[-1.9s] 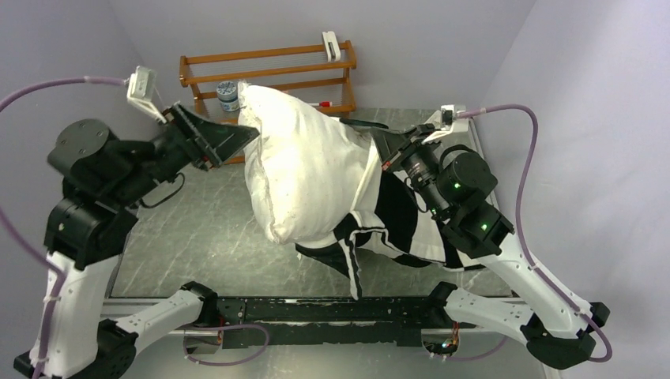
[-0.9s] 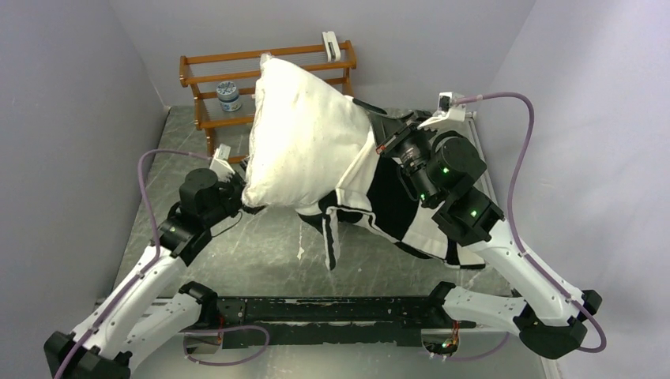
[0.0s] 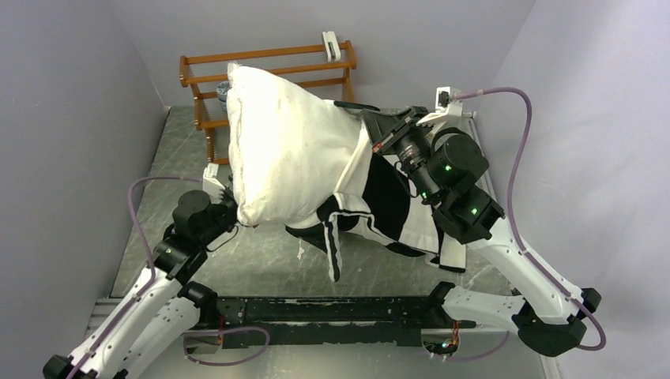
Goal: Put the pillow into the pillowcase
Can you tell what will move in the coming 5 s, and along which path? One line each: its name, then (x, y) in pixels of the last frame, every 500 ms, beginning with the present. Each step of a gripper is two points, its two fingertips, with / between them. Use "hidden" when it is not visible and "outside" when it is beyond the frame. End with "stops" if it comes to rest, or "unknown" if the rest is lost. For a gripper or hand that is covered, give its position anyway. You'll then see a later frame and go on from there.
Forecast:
white pillow: (308, 159) (312, 153) (314, 155) (331, 126) (338, 103) (345, 96) (363, 95) (376, 91) (371, 81) (348, 75) (335, 67)
black and white checkered pillowcase: (379, 203) (381, 201) (381, 206) (316, 207) (331, 196) (339, 187) (349, 182) (367, 174) (380, 166) (360, 163) (344, 166)
robot's left gripper: (276, 202)/(281, 189) (289, 193)/(296, 179) (300, 176)/(300, 175) (297, 110)/(297, 110) (303, 77)/(303, 77) (309, 31)/(309, 31) (316, 25)/(316, 25) (327, 42)/(327, 42) (318, 33)/(318, 33) (338, 27)/(338, 27) (326, 24)/(326, 24)
robot's right gripper: (365, 109)/(365, 109) (367, 110)/(367, 110) (369, 118)/(369, 118) (357, 125)/(357, 125) (368, 107)/(368, 107) (382, 68)/(382, 68) (370, 81)/(370, 81) (389, 75)/(389, 75) (390, 61)/(390, 61) (391, 52)/(391, 52) (394, 50)/(394, 50)

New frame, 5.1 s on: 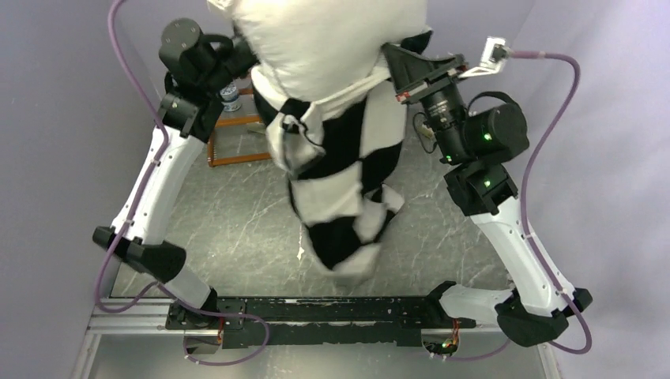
white pillow: (333, 65) (319, 117) (315, 141) (311, 166) (313, 181) (324, 197) (320, 206) (317, 209) (309, 207) stops
black and white checkered pillowcase: (340, 168) (248, 168) (247, 176) (247, 184) (250, 188) (259, 194) (265, 198) (269, 197) (282, 201) (290, 204) (294, 205)
robot's left gripper: (313, 36)/(313, 36) (275, 36)/(275, 36) (305, 137)/(310, 138) (256, 164)/(277, 166) (275, 194)/(294, 194) (280, 190)/(297, 189) (299, 208)/(319, 211) (336, 225)/(336, 225) (418, 239)/(418, 239) (423, 243)/(425, 244) (345, 151)/(370, 153)
robot's right gripper: (387, 43)/(387, 43) (334, 134)/(334, 134) (330, 192)/(330, 192) (346, 205)/(359, 207) (380, 184)/(404, 197) (384, 153)/(408, 167) (378, 176)/(404, 185) (390, 206)/(404, 217) (384, 206)/(387, 211) (373, 207)/(377, 213) (394, 181)/(406, 194)

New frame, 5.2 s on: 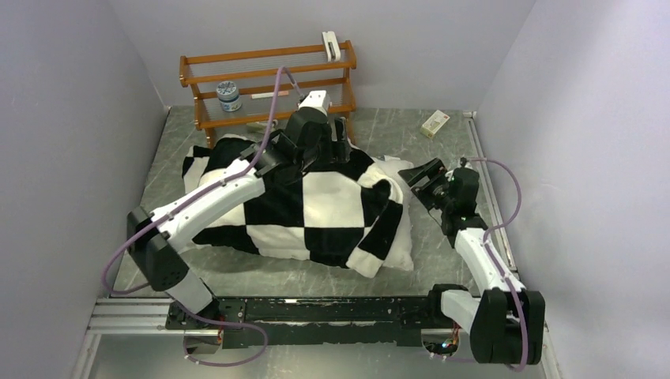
white pillow: (310, 205) (310, 205) (303, 202) (298, 201) (298, 202) (298, 202) (298, 202) (298, 202) (298, 202) (298, 202) (304, 186)
robot's left gripper: (324, 147)/(350, 148) (344, 157)/(345, 157) (409, 126)/(409, 126) (395, 129)/(411, 130) (375, 182)/(395, 189) (410, 211)/(428, 219) (410, 205)/(430, 213) (395, 253)/(414, 266) (404, 213)/(430, 226) (377, 201)/(401, 216) (374, 207)/(375, 207)
robot's right gripper: (401, 172)/(412, 188) (407, 170)/(414, 181) (369, 169)/(370, 171) (387, 161)/(394, 173) (434, 146)/(444, 166) (445, 145)/(455, 164) stops

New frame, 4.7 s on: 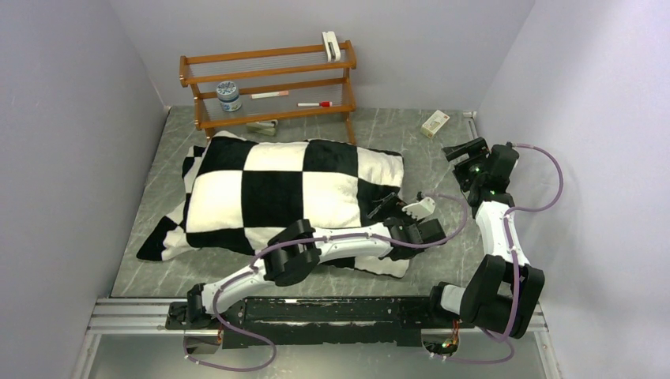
white pillow: (298, 202) (309, 171) (318, 137) (322, 135) (325, 138) (325, 138) (323, 117) (312, 106) (324, 120) (345, 141) (353, 176)
black and white checkered pillowcase: (290, 203) (289, 193) (295, 182) (299, 183) (300, 184) (300, 184) (305, 168) (324, 147) (364, 145) (411, 150) (408, 164)
robot's left gripper: (373, 204)/(390, 216) (373, 177)/(374, 178) (300, 86)/(302, 87) (313, 94)/(314, 94) (313, 93)/(315, 94) (315, 94)/(317, 94) (313, 93)/(315, 93) (294, 95)/(296, 95) (295, 121)/(297, 121) (310, 149)/(312, 149) (319, 201)/(320, 201)
robot's right gripper: (445, 150)/(454, 170) (436, 145)/(444, 162) (369, 145)/(376, 152) (367, 129)/(375, 142) (368, 129)/(377, 144) (364, 128)/(373, 141) (353, 110)/(353, 110) (327, 66)/(327, 66) (329, 89)/(329, 89) (348, 92)/(348, 92) (330, 134)/(330, 134)

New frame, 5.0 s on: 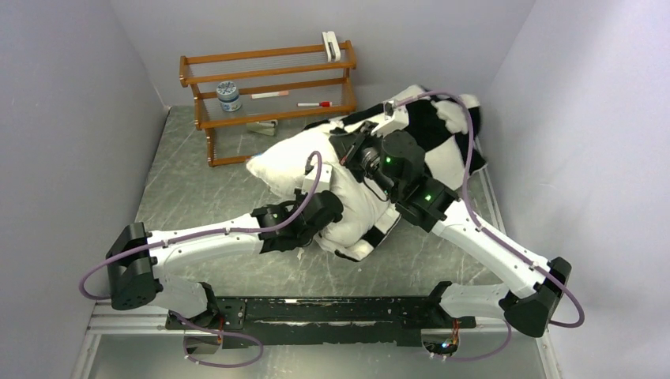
white pillow: (354, 180) (343, 189) (340, 197) (339, 204) (340, 203) (344, 196) (345, 194) (347, 193) (348, 194) stops
black and white checkered pillowcase: (406, 165) (382, 176) (373, 180) (369, 182) stops
robot's left gripper: (318, 204)/(320, 204) (301, 222)/(311, 224) (286, 224)/(303, 227) (286, 238)/(310, 245) (311, 230)/(311, 230) (315, 224)/(315, 224) (317, 216)/(317, 216) (319, 213)/(321, 213) (305, 209)/(319, 211) (303, 192)/(308, 216) (330, 194)/(320, 220)
robot's right gripper: (330, 137)/(330, 137) (330, 165)/(337, 164) (351, 206)/(363, 203) (347, 218)/(360, 212) (338, 209)/(338, 209) (332, 225)/(333, 225) (327, 231)/(327, 231) (326, 235)/(336, 232) (327, 232)/(343, 226) (348, 212)/(371, 207) (363, 207)/(386, 203)

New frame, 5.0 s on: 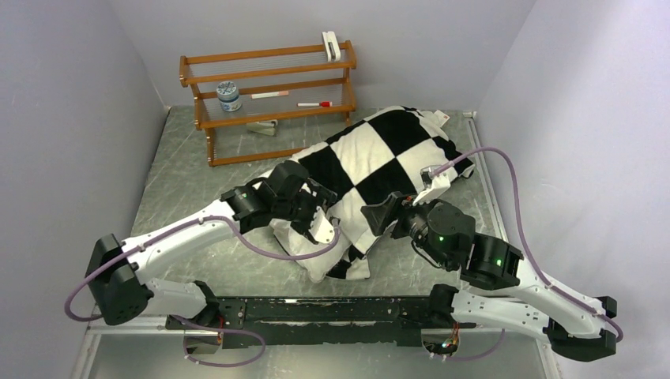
white pillow: (348, 199) (345, 197) (343, 193) (259, 189) (208, 180) (195, 188) (230, 196) (292, 211) (326, 231) (327, 221) (323, 199)
black and white checkered pillowcase: (366, 184) (364, 186) (368, 178) (313, 200) (274, 179) (247, 168) (238, 155) (259, 179) (281, 198) (283, 197) (277, 191)
robot's left gripper: (331, 194)/(321, 220) (338, 208)/(338, 208) (330, 164)/(330, 165) (272, 113)/(272, 113) (204, 83)/(204, 84) (210, 123)/(210, 124) (260, 144)/(260, 145) (306, 171)/(306, 171) (342, 143)/(367, 153) (359, 202)/(383, 227) (356, 226)/(360, 231)
robot's right gripper: (363, 206)/(386, 203) (371, 202)/(395, 199) (381, 191)/(402, 193) (394, 191)/(400, 192) (318, 206)/(324, 206) (259, 175)/(266, 175) (236, 188)/(244, 189) (341, 175)/(356, 182) (403, 167)/(423, 182) (418, 189)/(437, 207) (417, 181)/(435, 200)

